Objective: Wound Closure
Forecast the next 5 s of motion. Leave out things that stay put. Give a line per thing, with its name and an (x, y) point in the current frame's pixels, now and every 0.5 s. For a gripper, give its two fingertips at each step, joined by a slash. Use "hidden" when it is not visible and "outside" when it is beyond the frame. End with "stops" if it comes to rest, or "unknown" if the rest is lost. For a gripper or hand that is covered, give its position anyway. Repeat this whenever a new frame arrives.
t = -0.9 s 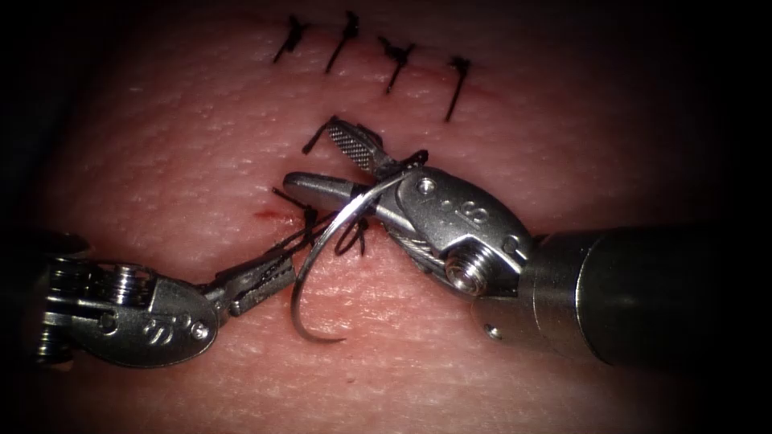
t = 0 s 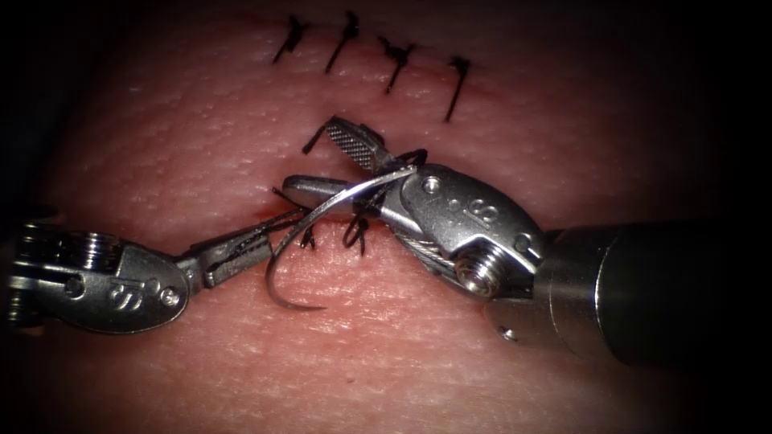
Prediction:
curved suture needle: (316, 230) (342, 281) (368, 331) (268, 363) (137, 391) (144, 384) (150, 377) (159, 372) (169, 373) (184, 376) (189, 382)
black suture thread: (345, 211) (346, 219) (347, 226) (307, 238) (257, 251) (278, 249) (300, 248) (323, 247) (334, 249) (342, 256) (342, 258)
left gripper: (264, 229)/(271, 251) (237, 206)/(242, 227) (210, 183)/(213, 204) (179, 186)/(182, 208) (147, 195)/(151, 219) (182, 188)/(185, 211) (216, 181)/(219, 202) (253, 172)/(256, 192) (282, 183)/(285, 204) (310, 215)/(312, 234) (317, 230)/(318, 250)
right gripper: (283, 186)/(330, 122) (297, 237)/(337, 166) (310, 288)/(344, 211) (329, 284)/(356, 209) (350, 268)/(370, 197) (336, 255)/(351, 204) (323, 243)/(332, 211) (309, 236)/(314, 221) (287, 238)/(291, 221) (261, 218)/(267, 200) (278, 205)/(287, 188)

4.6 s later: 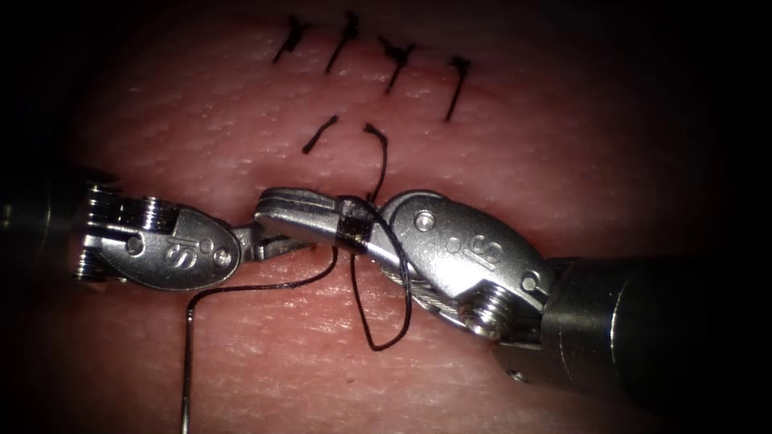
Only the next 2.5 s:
curved suture needle: (187, 377) (189, 383) (191, 389) (193, 393) (200, 394) (206, 395)
black suture thread: (344, 258) (342, 258) (340, 257) (341, 253) (353, 253) (359, 252)
left gripper: (316, 222)/(317, 241) (317, 232)/(319, 252) (318, 242)/(320, 263) (316, 248)/(318, 269) (327, 245)/(329, 264) (333, 240)/(334, 258)
right gripper: (256, 213)/(262, 195) (283, 203)/(293, 187) (311, 192)/(325, 178) (337, 184)/(362, 170) (345, 181)/(420, 148) (346, 174)/(420, 145)

